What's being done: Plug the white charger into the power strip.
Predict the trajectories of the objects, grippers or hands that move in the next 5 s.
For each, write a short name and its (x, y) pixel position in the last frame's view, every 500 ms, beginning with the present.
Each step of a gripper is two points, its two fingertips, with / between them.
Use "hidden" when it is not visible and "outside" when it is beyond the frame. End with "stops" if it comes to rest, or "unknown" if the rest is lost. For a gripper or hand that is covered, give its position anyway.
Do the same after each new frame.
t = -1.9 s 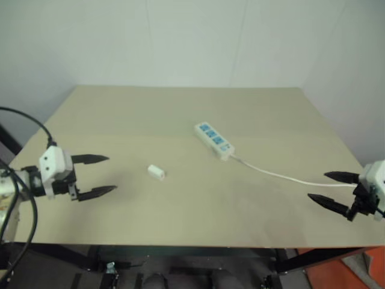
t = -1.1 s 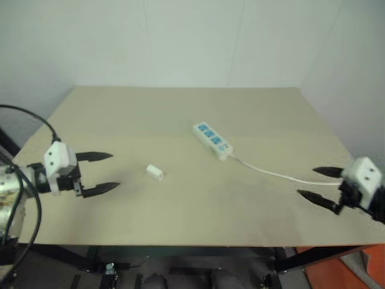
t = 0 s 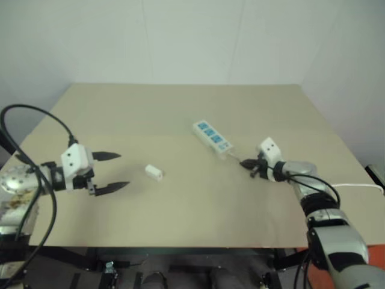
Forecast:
white power strip with blue sockets: (214, 141) (220, 165) (220, 165) (220, 165) (220, 165) (219, 165) (218, 165) (218, 165) (218, 165) (216, 165) (213, 165)
white charger: (156, 172) (156, 172) (156, 172) (156, 172) (156, 172) (156, 172) (156, 172) (156, 172) (156, 172) (168, 159) (182, 142)
left gripper: (122, 156)/(130, 182) (128, 150)/(136, 177) (137, 150)/(142, 177) (136, 151)/(142, 178) (144, 148)/(146, 175) (161, 141)/(155, 167) (163, 147)/(155, 169) (162, 158)/(153, 174) (160, 168)/(151, 179) (173, 155)/(167, 166) (189, 137)/(186, 148)
right gripper: (241, 161)/(239, 163) (253, 192)/(250, 194) (244, 175)/(227, 187) (239, 174)/(220, 183) (237, 173)/(218, 180) (237, 173)/(218, 182) (237, 173)/(218, 182) (237, 173)/(218, 182) (237, 173)/(218, 182) (235, 172)/(218, 182) (232, 170)/(217, 182)

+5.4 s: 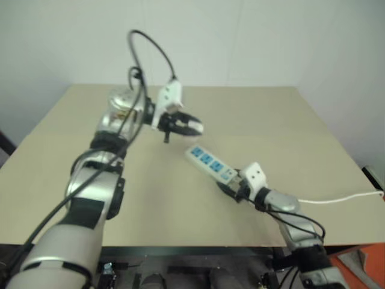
white power strip with blue sockets: (211, 164) (179, 183) (168, 191) (168, 191) (168, 191) (168, 191) (168, 191) (168, 191) (168, 191) (169, 191) (173, 191)
white charger: (194, 128) (180, 154) (175, 172) (176, 176) (177, 181) (177, 183) (176, 185) (176, 188) (175, 189) (176, 189) (182, 189)
left gripper: (202, 123)/(201, 134) (187, 145)/(188, 154) (182, 162)/(183, 170) (183, 167)/(184, 175) (183, 171)/(185, 178) (183, 174)/(184, 183) (183, 178)/(183, 187) (181, 181)/(182, 191) (175, 182)/(176, 195) (167, 181)/(168, 197) (143, 175)/(143, 191)
right gripper: (230, 169)/(216, 182) (203, 177)/(195, 197) (193, 181)/(187, 204) (192, 182)/(186, 204) (191, 182)/(186, 204) (191, 182)/(186, 204) (191, 182)/(185, 204) (191, 183)/(185, 204) (190, 184)/(184, 206) (192, 184)/(187, 207) (203, 186)/(200, 210)

